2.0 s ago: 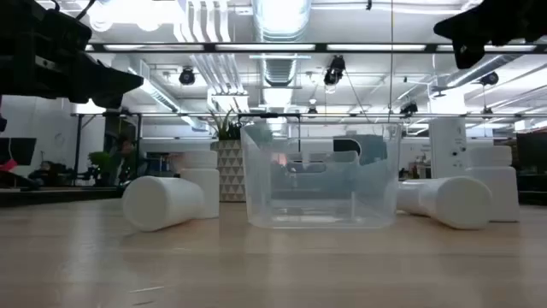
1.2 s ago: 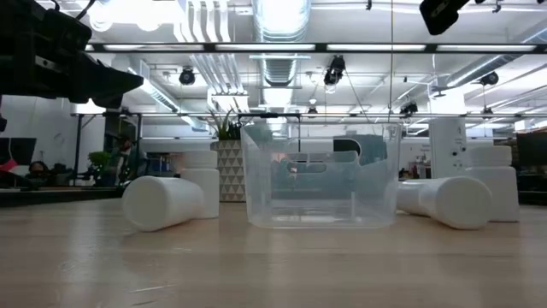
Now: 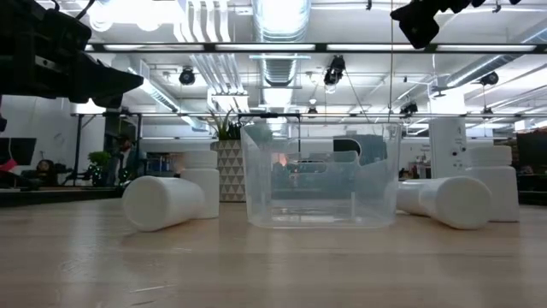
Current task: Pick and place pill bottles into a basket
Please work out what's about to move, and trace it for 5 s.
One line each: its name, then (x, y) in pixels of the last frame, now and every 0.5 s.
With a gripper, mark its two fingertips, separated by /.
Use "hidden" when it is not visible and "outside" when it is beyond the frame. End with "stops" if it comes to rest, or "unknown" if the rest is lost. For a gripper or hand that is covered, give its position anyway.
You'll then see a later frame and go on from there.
robot's right gripper: outside/(392, 15) outside/(391, 19) outside/(404, 11) outside/(425, 28) (483, 47)/(456, 72) (471, 95)/(451, 102) (482, 105)/(460, 113) (502, 132)/(475, 139) (504, 139)/(476, 145) (499, 147)/(472, 152) (498, 156)/(472, 160)

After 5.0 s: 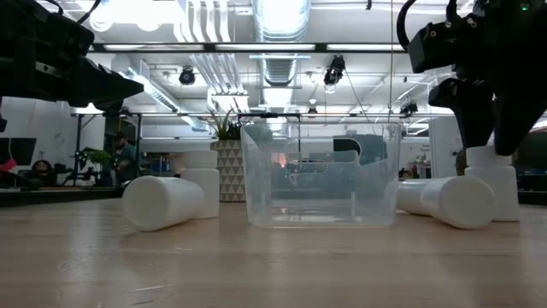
white pill bottle: (492, 184) (495, 185) (439, 109) (391, 98) (346, 105) (333, 123) (327, 143) (328, 162) (332, 181) stops
robot's right gripper: (498, 156)/(472, 160) (495, 161)/(478, 163) (447, 85)/(435, 93) (373, 63)/(368, 71) (343, 83)/(337, 90) (330, 114)/(324, 120) (324, 124)/(319, 128) (331, 147)/(325, 150) (332, 165)/(327, 167) (335, 165)/(327, 168) (322, 123)/(316, 130)

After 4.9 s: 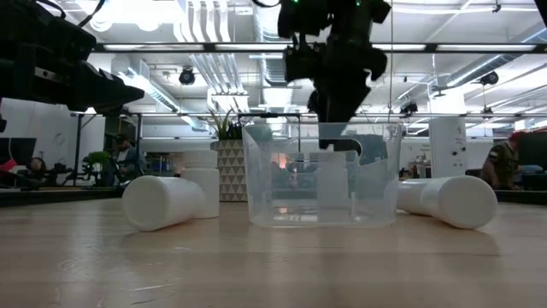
robot's left gripper: (140, 103)/(140, 103) (140, 104)/(140, 104) (140, 106)/(140, 106) (140, 110)/(140, 110) (140, 110)/(140, 110) (140, 112)/(140, 112) (140, 119)/(140, 119) stops
robot's right gripper: (329, 139)/(323, 145) (324, 56)/(317, 70) (350, 79)/(343, 92) (373, 91)/(363, 105) (389, 111)/(385, 126) (396, 102)/(404, 118) (409, 117)/(418, 131) (408, 119)/(415, 132) (398, 120)/(408, 133) (399, 129)/(417, 148) (413, 142)/(437, 163)

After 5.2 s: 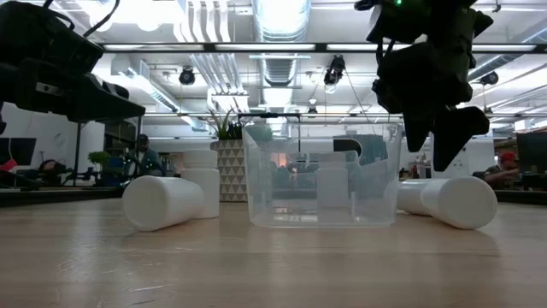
robot's left gripper: (140, 119)/(140, 119) (140, 119)/(140, 119) (140, 119)/(140, 119) (140, 119)/(140, 119) (140, 119)/(140, 119) (140, 119)/(140, 119) (140, 119)/(140, 119) (140, 120)/(140, 120) (130, 113)/(130, 113) stops
robot's right gripper: (413, 152)/(437, 170) (404, 147)/(427, 164) (403, 129)/(425, 143) (388, 135)/(405, 146) (358, 103)/(367, 115) (353, 104)/(360, 111) (359, 112)/(364, 116) (365, 112)/(371, 117) (364, 114)/(368, 116) (397, 146)/(400, 142) (402, 82)/(397, 91)

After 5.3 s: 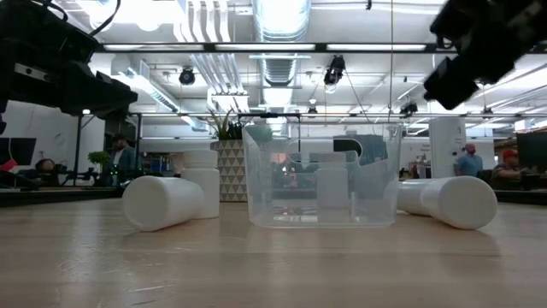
robot's left gripper: (133, 104)/(133, 104) (137, 93)/(137, 93) (141, 91)/(140, 90) (164, 72)/(144, 52) (126, 83)/(115, 44) (126, 115)/(129, 81) (153, 128)/(153, 94) (169, 70)/(161, 28) (180, 82)/(168, 52) (200, 50)/(187, 31) (169, 64)/(152, 48)
robot's right gripper: (434, 92)/(426, 99) (444, 94)/(444, 94) (454, 98)/(454, 98) (458, 107)/(458, 107) (463, 118)/(463, 118) (465, 122)/(465, 122) (466, 123)/(465, 123) (465, 123)/(465, 123) (464, 122)/(464, 122) (460, 120)/(460, 120) (448, 106)/(448, 106)

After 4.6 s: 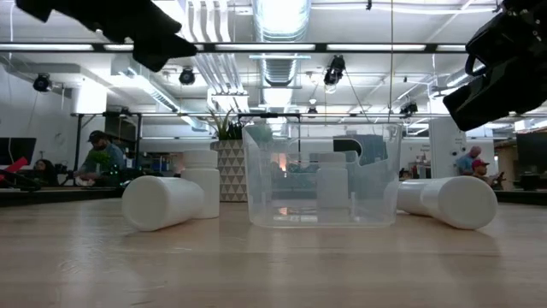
robot's left gripper: (195, 45)/(180, 26) (164, 69)/(148, 54) (156, 80)/(139, 68) (155, 87)/(138, 76) (155, 89)/(139, 78) (156, 98)/(140, 89) (158, 99)/(142, 90) (158, 101)/(142, 92) (158, 101)/(142, 92) (158, 106)/(142, 98) (158, 111)/(141, 104)
robot's right gripper: (458, 115)/(458, 115) (437, 104)/(437, 104) (428, 111)/(427, 111) (418, 124)/(415, 131) (408, 115)/(407, 133) (411, 113)/(408, 134) (417, 119)/(414, 140) (427, 102)/(428, 120) (419, 124)/(425, 135) (420, 143)/(432, 148) (416, 160)/(429, 161)

